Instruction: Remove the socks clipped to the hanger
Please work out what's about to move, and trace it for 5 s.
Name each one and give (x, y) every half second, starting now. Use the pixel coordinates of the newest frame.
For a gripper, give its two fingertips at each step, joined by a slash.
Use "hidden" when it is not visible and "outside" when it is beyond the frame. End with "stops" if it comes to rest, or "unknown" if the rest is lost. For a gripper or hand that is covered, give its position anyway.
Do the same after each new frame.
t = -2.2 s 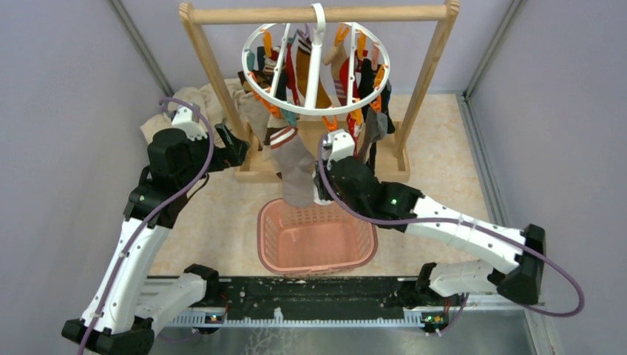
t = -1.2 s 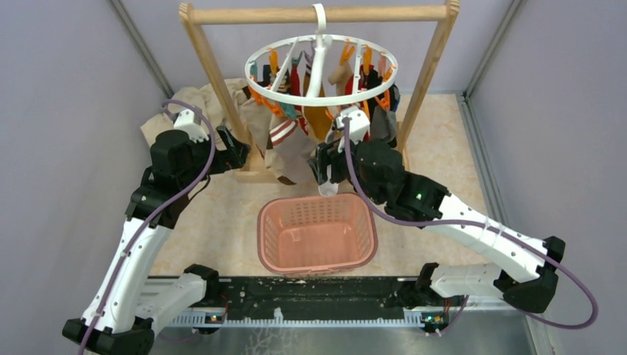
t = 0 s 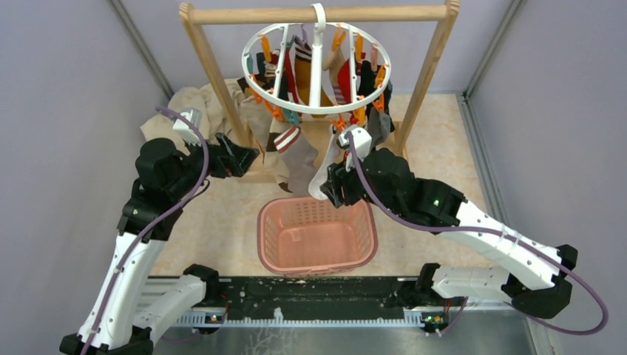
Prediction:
white sock: (325, 168) (326, 165) (330, 162) (332, 160) (335, 160) stops
robot's left gripper: (234, 148)/(258, 150) (228, 150)/(253, 150) (218, 151)/(245, 148) (218, 151)/(244, 148) (217, 151)/(244, 148) (218, 147)/(244, 145) (227, 146)/(251, 145) (242, 139)/(258, 139) (263, 137)/(277, 136) (288, 132)/(309, 134) (295, 123)/(319, 125)
robot's right gripper: (321, 186)/(335, 177) (295, 193)/(312, 180) (283, 185)/(302, 176) (277, 174)/(303, 166) (290, 161)/(306, 159) (308, 169)/(316, 167) (307, 168)/(307, 168) (300, 174)/(301, 174) stops

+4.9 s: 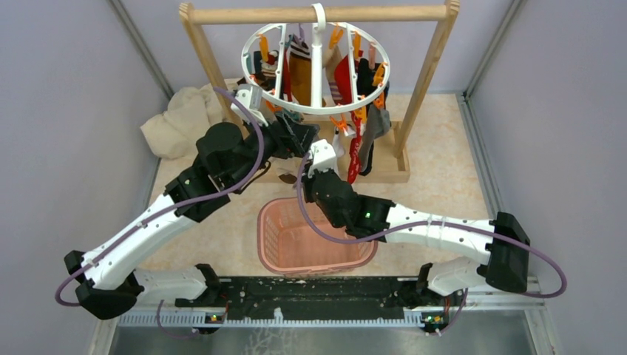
grey sock with striped cuff: (305, 160) (304, 160) (304, 160) (303, 159) (302, 158) (300, 158) (300, 159) (301, 165) (301, 178) (301, 191) (295, 208)
white sock: (337, 158) (337, 158) (336, 158) (334, 157) (332, 156) (329, 155) (330, 154) (330, 155) (328, 156) (326, 158) (325, 161)
robot's left gripper: (295, 124)/(319, 126) (289, 117)/(315, 119) (287, 110)/(313, 113) (283, 105)/(308, 106) (278, 106)/(305, 107) (277, 102)/(303, 104) (284, 101)/(300, 102) (288, 97)/(296, 97) (284, 97)/(292, 98) (285, 103)/(294, 104) (284, 109)/(299, 111)
robot's right gripper: (302, 172)/(303, 172) (303, 173)/(303, 172) (303, 173)/(303, 173) (302, 173)/(303, 173) (301, 174)/(302, 174) (301, 174)/(302, 174) (301, 174)/(301, 174) (304, 177)/(304, 176) (308, 178)/(308, 178) (298, 196)/(298, 195) (295, 208)/(295, 207)

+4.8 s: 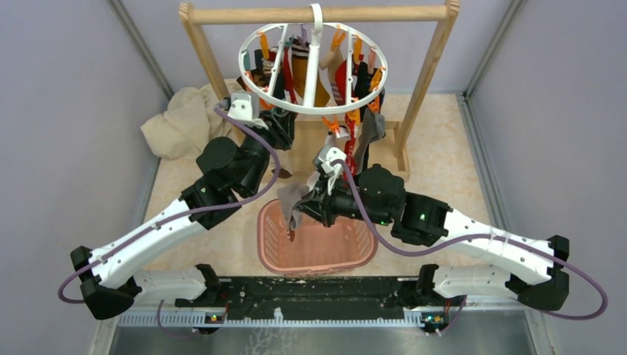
grey sock with striped cuff: (293, 206) (299, 214) (308, 223) (312, 231) (307, 237) (302, 242) stops
robot's left gripper: (285, 106)/(296, 108) (280, 116)/(307, 120) (278, 127)/(310, 132) (273, 135)/(303, 141) (266, 142)/(296, 149) (258, 145)/(288, 152) (236, 162)/(268, 164) (223, 182)/(253, 181) (227, 183)/(256, 182) (229, 182)/(259, 181) (233, 179)/(263, 179)
robot's right gripper: (294, 204)/(294, 204) (299, 212)/(300, 211) (310, 216)/(311, 216) (314, 227)/(315, 227) (311, 232)/(322, 222) (312, 220)/(327, 204) (295, 194)/(310, 181) (271, 173)/(289, 162) (261, 156)/(279, 149) (275, 149)/(276, 149) (284, 156)/(300, 149)

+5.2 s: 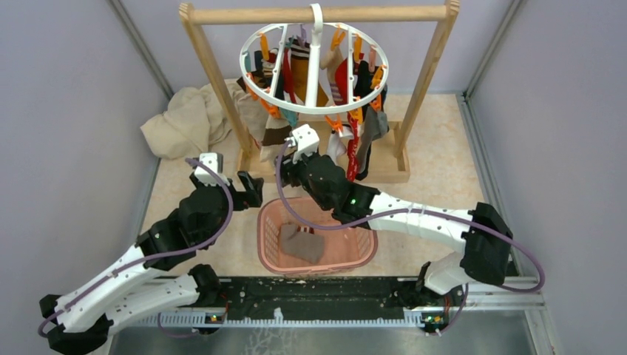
cream and brown sock: (275, 147) (274, 145) (276, 143) (289, 144) (300, 145) (305, 152) (299, 154) (297, 156) (295, 156) (292, 157) (289, 157)
robot's left gripper: (231, 179)/(261, 178) (227, 181)/(257, 181) (225, 182)/(255, 182) (227, 182)/(257, 182) (247, 176)/(277, 178) (275, 170)/(302, 177) (282, 174)/(308, 186) (281, 172)/(307, 184) (282, 173)/(305, 183) (294, 179)/(295, 180) (289, 181)/(289, 181)
robot's right gripper: (275, 160)/(294, 151) (253, 153)/(277, 143) (254, 135)/(280, 130) (283, 134)/(284, 134) (304, 147)/(304, 147) (304, 155)/(304, 155) (294, 153)/(294, 153) (290, 160)/(290, 160) (286, 161)/(287, 161) (286, 164)/(287, 164) (290, 170)/(300, 166)

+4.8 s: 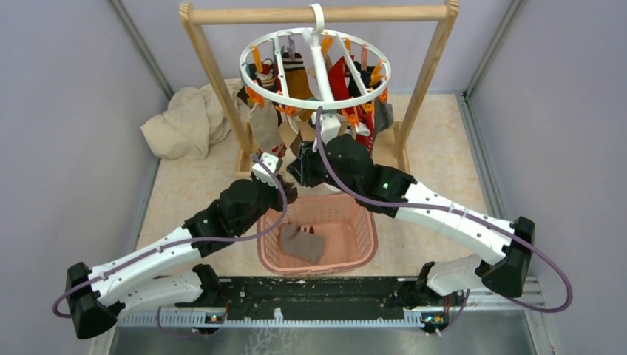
cream and brown sock: (291, 157) (287, 158) (283, 159) (279, 162) (275, 166) (273, 166) (272, 167) (276, 168) (279, 169) stops
white sock: (338, 160) (340, 159) (341, 159) (338, 159) (336, 160) (337, 159) (339, 159) (344, 157) (342, 157) (340, 152) (341, 146)
white round clip hanger: (315, 67) (315, 66) (315, 66) (315, 65) (315, 65) (315, 65) (315, 65) (317, 64) (319, 59) (320, 52) (320, 48)
robot's left gripper: (292, 181)/(293, 182) (287, 180)/(287, 180) (284, 182)/(285, 182) (282, 187)/(283, 187) (278, 187)/(278, 187) (272, 186)/(273, 186) (267, 187)/(269, 187) (268, 186)/(269, 186) (271, 186)/(272, 186) stops
robot's right gripper: (288, 167)/(293, 165) (295, 173)/(307, 167) (292, 175)/(303, 165) (276, 147)/(289, 136) (258, 131)/(272, 121) (262, 127)/(277, 117) (272, 126)/(287, 117) (288, 126)/(303, 117) (286, 122)/(302, 112) (281, 114)/(299, 102) (278, 105)/(296, 95)

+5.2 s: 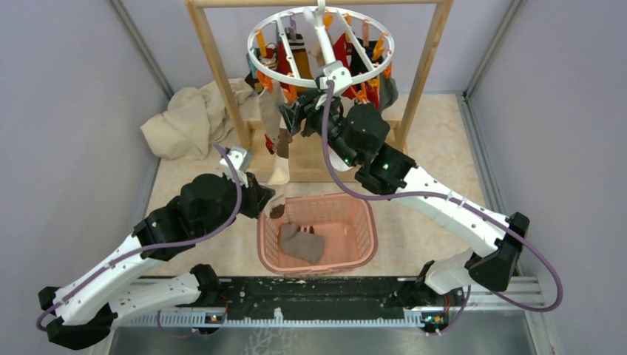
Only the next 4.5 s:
cream and brown sock: (281, 165) (288, 154) (300, 133) (305, 131) (306, 138) (316, 154) (317, 158) (313, 158) (304, 159) (295, 160)
white sock: (341, 143) (344, 138) (345, 135) (343, 137) (349, 133) (369, 147) (374, 153) (365, 152) (359, 153) (353, 154)
white round clip hanger: (320, 46) (320, 44) (320, 42) (320, 37) (318, 36) (317, 56) (315, 63) stops
robot's left gripper: (273, 190)/(274, 191) (273, 192)/(274, 192) (274, 194)/(275, 194) (273, 194)/(276, 195) (272, 179)/(299, 191) (282, 158)/(310, 170) (287, 154)/(315, 167) (288, 163)/(314, 177) (289, 167)/(313, 182) (280, 175)/(305, 188)
robot's right gripper: (279, 102)/(298, 92) (279, 101)/(301, 91) (275, 97)/(301, 86) (276, 92)/(301, 82) (279, 98)/(303, 88) (303, 113)/(330, 102) (312, 124)/(337, 111) (312, 133)/(337, 121) (314, 135)/(340, 124) (319, 133)/(345, 123)

